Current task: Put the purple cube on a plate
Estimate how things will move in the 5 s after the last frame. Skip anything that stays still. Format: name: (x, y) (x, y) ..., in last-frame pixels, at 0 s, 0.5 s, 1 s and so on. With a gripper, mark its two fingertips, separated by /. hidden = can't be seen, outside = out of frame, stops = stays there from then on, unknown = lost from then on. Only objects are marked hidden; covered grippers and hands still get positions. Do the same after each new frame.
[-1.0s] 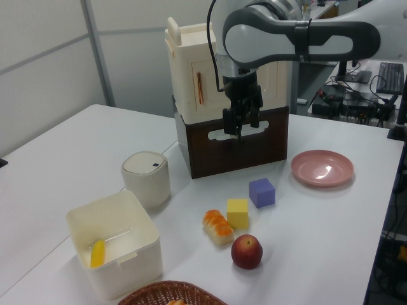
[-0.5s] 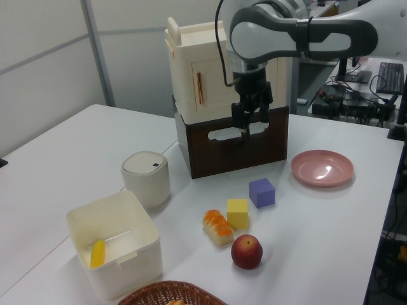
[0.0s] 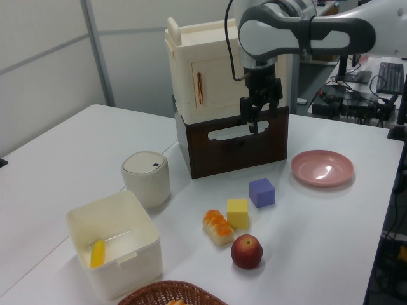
purple cube: (262, 193) (262, 193) (262, 193) (262, 193) (261, 190) (265, 181) (290, 161) (316, 156) (317, 167) stops
gripper: (273, 118)/(255, 132) (280, 132)/(257, 144) (274, 161)/(248, 169) (272, 187)/(247, 196) (267, 195)/(252, 201) (270, 181)/(257, 188) (294, 161)/(287, 169) (321, 155)/(316, 163) (324, 154)/(317, 167) (317, 143)/(307, 156) (268, 149)/(252, 162)

